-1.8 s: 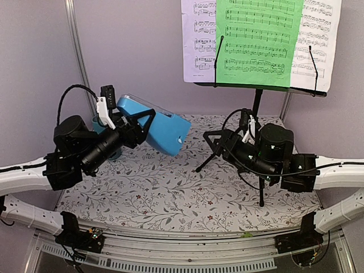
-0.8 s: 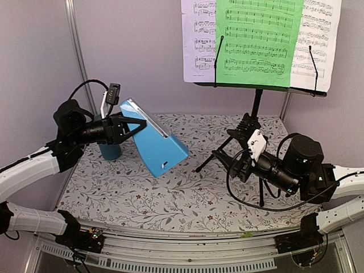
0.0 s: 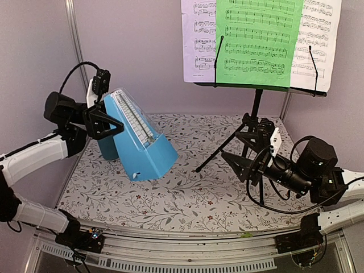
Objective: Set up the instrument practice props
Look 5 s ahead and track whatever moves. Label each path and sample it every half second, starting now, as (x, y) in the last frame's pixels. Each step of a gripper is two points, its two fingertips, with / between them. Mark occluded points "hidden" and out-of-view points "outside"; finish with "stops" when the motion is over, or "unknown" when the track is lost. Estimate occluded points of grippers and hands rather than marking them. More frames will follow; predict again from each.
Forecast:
blue metronome: (139, 138) (160, 158) (168, 177) (167, 187) (166, 188) (166, 188) (166, 188) (166, 188) (172, 186) (174, 184) (174, 184)
robot's left gripper: (140, 113)/(124, 125) (159, 138)/(171, 143) (155, 169)/(172, 164) (151, 169)/(169, 164) (157, 157)/(183, 156) (142, 122)/(153, 143) (166, 152)/(166, 172) (169, 163)/(170, 176) (169, 162)/(181, 168) (167, 142)/(192, 154) (160, 133)/(166, 159)
robot's right gripper: (222, 154)/(235, 135) (203, 170)/(217, 154) (194, 172)/(209, 159) (192, 173)/(206, 160) (203, 176)/(218, 163) (210, 180)/(224, 166) (212, 178)/(225, 164) (214, 179)/(227, 164) (216, 176)/(230, 163) (215, 176)/(229, 163) (215, 181)/(229, 167)

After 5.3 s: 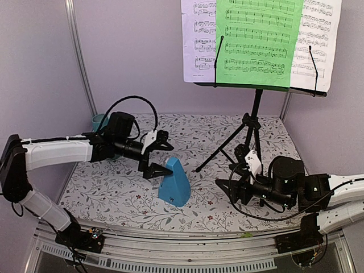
blue metronome: (174, 184) (177, 183) (182, 186) (183, 186) (185, 186) (186, 185) (184, 174) (176, 150) (169, 128) (170, 123) (170, 122)
robot's left gripper: (173, 149)/(171, 173) (179, 162)/(178, 176) (180, 159)/(190, 178) (185, 166)/(187, 185) (188, 171)/(189, 189) (192, 169)/(193, 185) (188, 169)/(189, 183) (172, 131)/(184, 152) (163, 107)/(180, 126) (165, 101)/(183, 121) (166, 98)/(184, 117)
robot's right gripper: (216, 181)/(229, 167) (217, 182)/(230, 168) (217, 183)/(230, 169) (216, 184)/(229, 170) (215, 185)/(228, 171) (213, 186)/(227, 172) (212, 188)/(225, 174) (192, 172)/(210, 158) (185, 150)/(209, 137) (180, 142)/(202, 130) (188, 133)/(201, 126)

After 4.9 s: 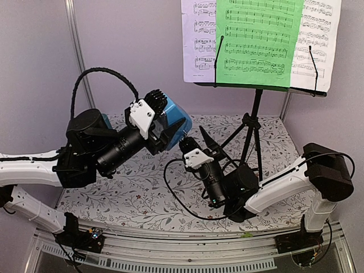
blue metronome: (170, 122) (171, 123) (174, 118) (183, 117) (185, 118) (185, 118) (185, 119) (184, 121) (178, 124) (174, 126) (175, 125)
robot's left gripper: (165, 100)/(184, 119) (168, 100)/(186, 119) (171, 93)/(189, 113) (186, 91)/(203, 113) (187, 94)/(204, 116) (187, 94)/(204, 116) (187, 94)/(204, 116) (187, 95)/(204, 117) (173, 102)/(193, 121) (162, 107)/(183, 125) (161, 114)/(182, 134)
robot's right gripper: (185, 136)/(200, 128) (192, 130)/(205, 124) (192, 142)/(210, 129) (190, 138)/(207, 127) (189, 140)/(203, 130) (193, 136)/(201, 130) (196, 136)/(200, 133) (197, 136)/(197, 136) (193, 139)/(193, 139) (192, 136)/(192, 136) (191, 140)/(191, 140)

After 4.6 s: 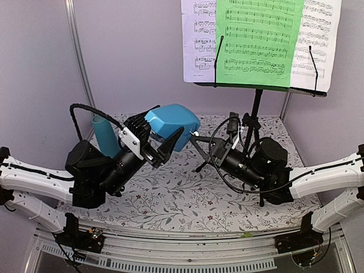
blue metronome: (173, 126) (176, 125) (179, 123) (182, 122) (185, 129) (186, 128) (185, 123) (188, 117) (187, 115) (186, 115) (184, 115)
robot's left gripper: (162, 109)/(183, 128) (161, 114)/(181, 133) (170, 98)/(190, 115) (182, 95)/(201, 111) (191, 104)/(208, 121) (191, 102)/(208, 119) (190, 96)/(207, 113) (193, 93)/(210, 110) (192, 86)/(209, 104) (191, 90)/(208, 107) (189, 90)/(206, 107)
robot's right gripper: (192, 137)/(192, 137) (191, 139)/(191, 140) (208, 125)/(211, 129) (212, 147)/(227, 134) (203, 152)/(219, 137) (196, 150)/(210, 137) (201, 152)/(215, 138) (196, 143)/(210, 130) (195, 137)/(209, 124) (196, 136)/(208, 124) (197, 134)/(208, 124)

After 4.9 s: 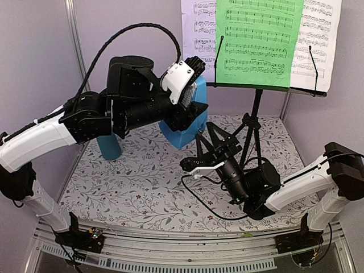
blue metronome: (184, 115) (185, 115) (186, 114) (188, 114) (193, 113) (189, 118) (188, 123) (187, 124) (187, 124) (189, 125) (188, 133)
robot's left gripper: (189, 89)/(206, 107) (188, 89)/(205, 105) (188, 88)/(205, 104) (185, 90)/(203, 106) (181, 91)/(199, 110) (176, 100)/(195, 123) (177, 110)/(195, 135) (175, 115)/(196, 138) (174, 115)/(196, 137) (176, 115)/(197, 136) (171, 122)/(191, 145)
robot's right gripper: (197, 135)/(208, 123) (199, 133)/(207, 125) (202, 131)/(204, 129) (205, 129)/(206, 129) (215, 126)/(215, 125) (214, 129)/(214, 129) (212, 134)/(212, 134) (213, 132)/(213, 132) (213, 129)/(213, 129) (212, 126)/(212, 126) (232, 122)/(220, 131)

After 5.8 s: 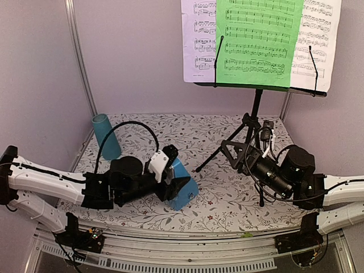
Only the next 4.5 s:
blue metronome: (179, 186) (186, 201) (188, 203) (188, 203) (188, 203) (189, 203) stops
robot's left gripper: (175, 164)/(189, 178) (188, 181)/(199, 194) (193, 176)/(206, 194) (187, 171)/(201, 190) (182, 180)/(196, 196) (188, 180)/(195, 191) (193, 179)/(196, 197) (188, 175)/(192, 194) (187, 179)/(190, 196) (187, 182)/(189, 197)
robot's right gripper: (222, 143)/(234, 147) (219, 155)/(236, 154) (215, 163)/(233, 154) (216, 167)/(230, 151) (218, 174)/(225, 153) (213, 185)/(216, 161) (205, 192)/(205, 168) (200, 192)/(199, 169) (195, 192)/(193, 173) (195, 196)/(191, 179)

